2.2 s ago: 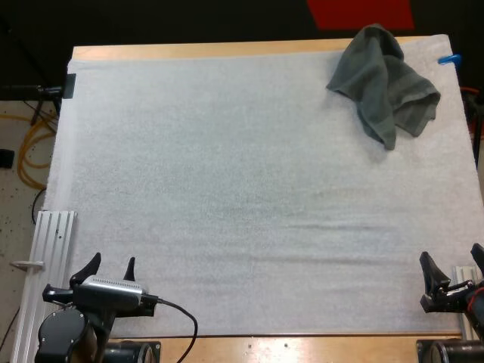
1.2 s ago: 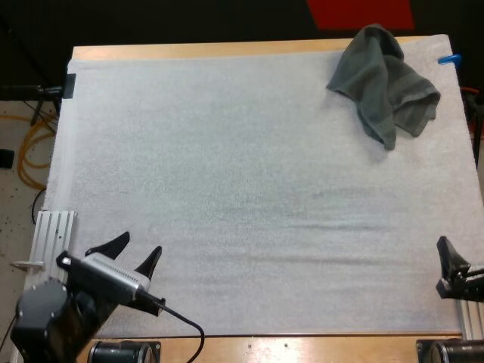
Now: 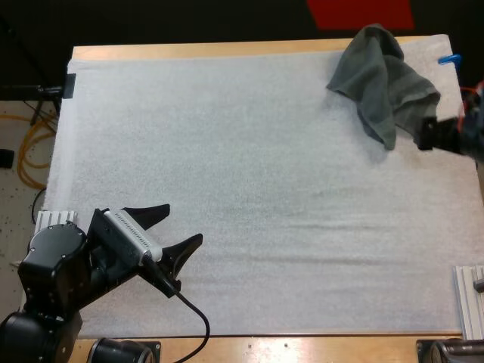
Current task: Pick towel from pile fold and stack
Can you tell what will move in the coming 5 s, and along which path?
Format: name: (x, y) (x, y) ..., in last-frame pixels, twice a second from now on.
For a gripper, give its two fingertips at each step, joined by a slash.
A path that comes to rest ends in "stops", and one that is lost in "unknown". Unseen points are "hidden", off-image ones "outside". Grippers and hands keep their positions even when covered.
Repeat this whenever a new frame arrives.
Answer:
dark gray towel: (380, 83) (380, 83) (379, 83) (380, 78) (390, 62) (413, 43) (396, 98) (307, 154) (244, 185) (238, 200) (236, 206)
dark gray towel: (396, 78) (396, 78) (396, 79) (398, 76) (408, 63) (430, 46) (415, 101) (328, 157) (276, 187) (278, 190) (278, 191)
robot's left gripper: (170, 213)/(199, 237) (170, 213)/(199, 237) (170, 214)/(199, 237) (170, 214)/(199, 236) (170, 214)/(199, 236) (170, 214)/(199, 236) (163, 223)/(194, 241) (157, 232)/(189, 249) (156, 234)/(188, 252) (156, 240)/(187, 257) (154, 253)/(185, 269)
robot's right gripper: (418, 124)/(471, 104) (397, 88)/(442, 72) (370, 107)/(409, 100) (385, 102)/(394, 101) (402, 60)/(407, 59) (442, 24)/(448, 22) (407, 87)/(413, 85) (316, 143)/(320, 140) (255, 179)/(283, 148) (272, 185)/(302, 152) (264, 201)/(291, 174)

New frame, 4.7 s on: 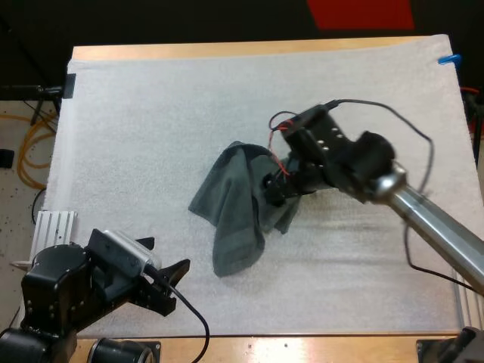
dark gray towel: (278, 191) (278, 191) (278, 191) (292, 168) (305, 144) (325, 111) (374, 48) (403, 40) (402, 54) (398, 62) (398, 63)
robot's left gripper: (154, 245)/(186, 261) (154, 255)/(185, 270) (154, 255)/(185, 271) (154, 254)/(185, 271) (154, 254)/(185, 271) (154, 254)/(185, 271) (154, 254)/(185, 271) (157, 259)/(188, 275) (158, 261)/(189, 275) (159, 258)/(189, 272) (159, 251)/(189, 266)
robot's right gripper: (268, 188)/(297, 157) (266, 209)/(290, 183) (281, 197)/(281, 197) (294, 153)/(295, 152) (318, 143)/(319, 142) (338, 107)/(339, 106) (395, 39)/(396, 38) (426, 26)/(427, 26) (431, 28)/(437, 27) (424, 37)/(465, 27) (398, 66)/(439, 49)

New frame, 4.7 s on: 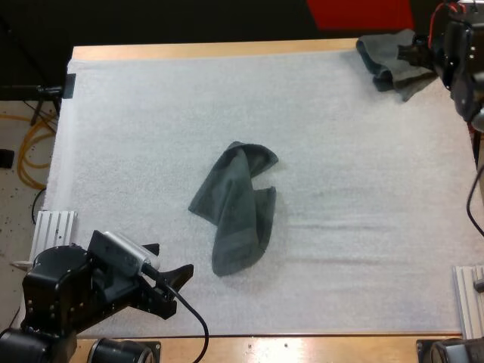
dark gray towel: (236, 206) (236, 206) (236, 206) (236, 206) (236, 206) (238, 207) (251, 212) (271, 224) stops
robot's left gripper: (159, 252)/(189, 267) (159, 251)/(189, 266) (153, 261)/(185, 274) (153, 261)/(185, 274) (153, 262)/(185, 275) (153, 269)/(184, 281) (163, 269)/(190, 293) (189, 268)/(212, 297) (243, 265)/(261, 296) (247, 267)/(268, 293) (252, 270)/(270, 292)
robot's right gripper: (426, 38)/(468, 26) (360, 106)/(395, 85) (319, 169)/(346, 151) (289, 178)/(309, 170) (268, 200)/(288, 191) (268, 192)/(275, 191) (313, 192)/(313, 192) (347, 233)/(347, 233) stops

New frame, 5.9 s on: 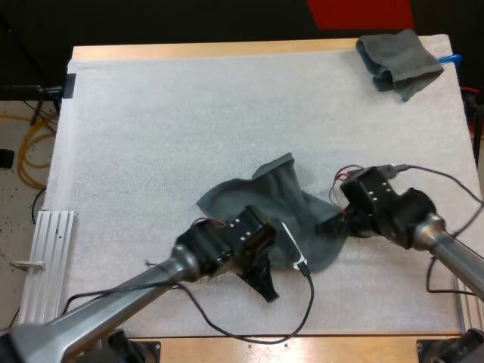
dark gray towel: (275, 219) (288, 221) (299, 232) (299, 277) (290, 258) (278, 223) (275, 214) (273, 206) stops
robot's left gripper: (275, 266)/(275, 267) (266, 208)/(267, 208) (249, 228)/(249, 228) (260, 275)/(261, 276) (245, 216)/(245, 217) (242, 159)/(242, 159) (231, 155)/(231, 155) (221, 136)/(233, 146) (193, 101)/(216, 115) (133, 139)/(177, 151) (125, 229)/(164, 241)
robot's right gripper: (349, 218)/(349, 218) (357, 158)/(357, 158) (360, 196)/(361, 196) (358, 248)/(359, 248) (330, 203)/(330, 202) (319, 150)/(320, 150) (315, 142)/(315, 142) (307, 135)/(320, 130) (311, 107)/(342, 95) (358, 131)/(396, 116) (414, 186)/(457, 169)

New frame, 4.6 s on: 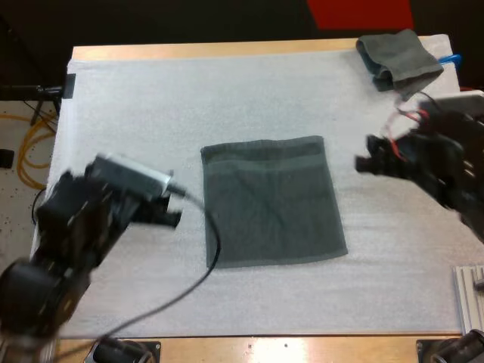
robot's left gripper: (128, 161)/(171, 172) (124, 238)/(163, 249) (147, 266)/(182, 274) (150, 264)/(184, 273) (150, 263)/(185, 272) (151, 261)/(185, 270) (153, 259)/(187, 267) (192, 265)/(219, 263) (209, 256)/(235, 250) (225, 256)/(248, 249) (236, 259)/(237, 259)
robot's right gripper: (370, 141)/(409, 125) (418, 203)/(460, 187) (373, 245)/(414, 225) (352, 245)/(383, 239) (333, 242)/(357, 243) (328, 242)/(346, 247) (340, 248)/(341, 248) (341, 251)/(341, 251) stops

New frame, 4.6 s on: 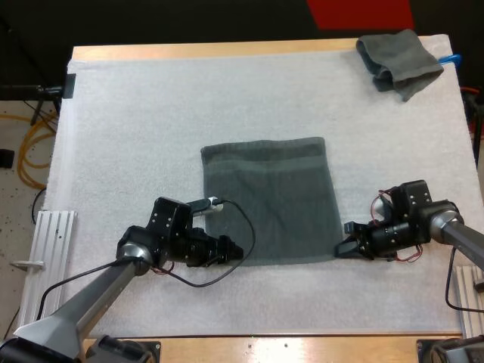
dark gray towel: (272, 203) (273, 206) (275, 208) (275, 203) (274, 194) stops
robot's left gripper: (226, 257)/(249, 250) (237, 258)/(238, 258) (232, 267)/(232, 267) (227, 209)/(228, 209) (231, 203)/(231, 203) (232, 195)/(232, 195) (228, 182)/(235, 177) (228, 170)/(234, 169) (187, 172)/(208, 182) (151, 237)/(187, 247) (151, 247)/(187, 256)
robot's right gripper: (341, 251)/(342, 252) (343, 255)/(344, 255) (355, 259)/(355, 259) (340, 193)/(340, 193) (340, 180)/(340, 180) (343, 183)/(344, 183) (330, 162)/(349, 168) (335, 160)/(357, 159) (357, 179)/(387, 170) (375, 190)/(410, 180) (360, 174)/(391, 164)

